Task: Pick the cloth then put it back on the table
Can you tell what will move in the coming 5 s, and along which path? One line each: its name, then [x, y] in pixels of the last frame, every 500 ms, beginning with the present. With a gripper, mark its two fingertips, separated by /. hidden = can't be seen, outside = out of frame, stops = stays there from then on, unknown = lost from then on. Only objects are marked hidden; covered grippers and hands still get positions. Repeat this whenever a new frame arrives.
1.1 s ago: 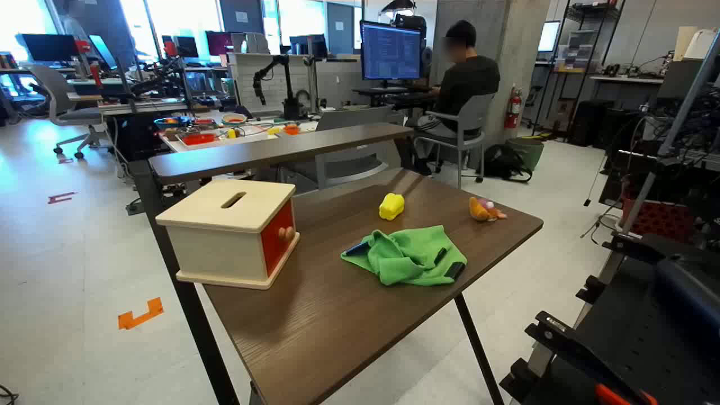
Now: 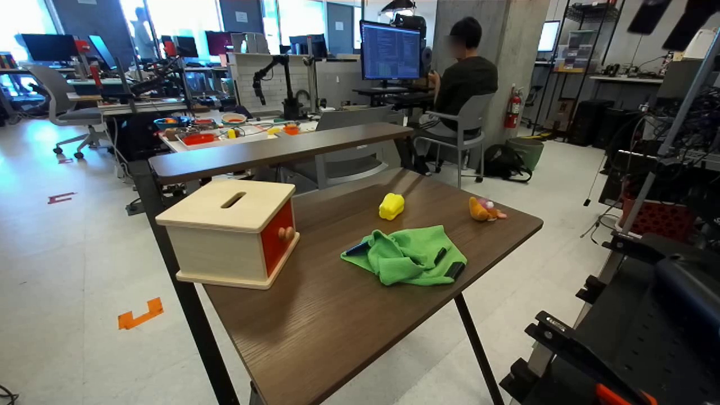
green cloth: [407, 255] [407, 255] [407, 255] [407, 255] [407, 255] [406, 256] [410, 250] [423, 233] [436, 217] [442, 217] [440, 235]
gripper: [675, 49]/[643, 34] [592, 158]/[547, 154] [542, 219]/[494, 217] [488, 231]/[443, 227] [468, 244]/[425, 238] [450, 246]/[430, 243] [444, 244]/[443, 244] [464, 223]/[463, 223] [465, 170]/[464, 170] [441, 160]/[441, 160] [444, 207]/[443, 206]

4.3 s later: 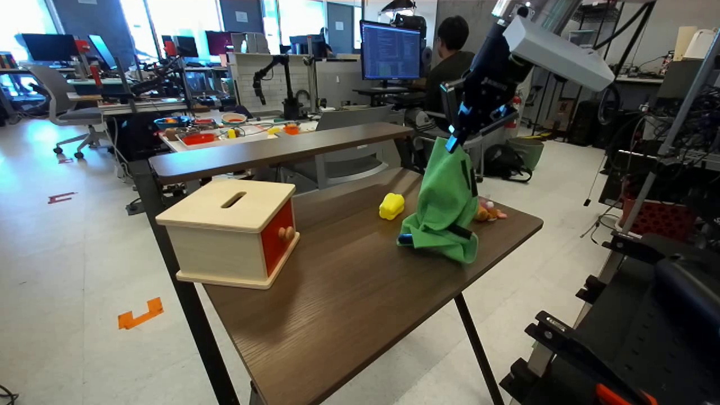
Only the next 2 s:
green cloth: [443, 208] [441, 227] [439, 245] [437, 259] [436, 262]
gripper: [452, 151]/[451, 151] [438, 184]/[438, 184] [456, 231]/[455, 231] [465, 259]/[464, 259] [474, 266]/[461, 266]

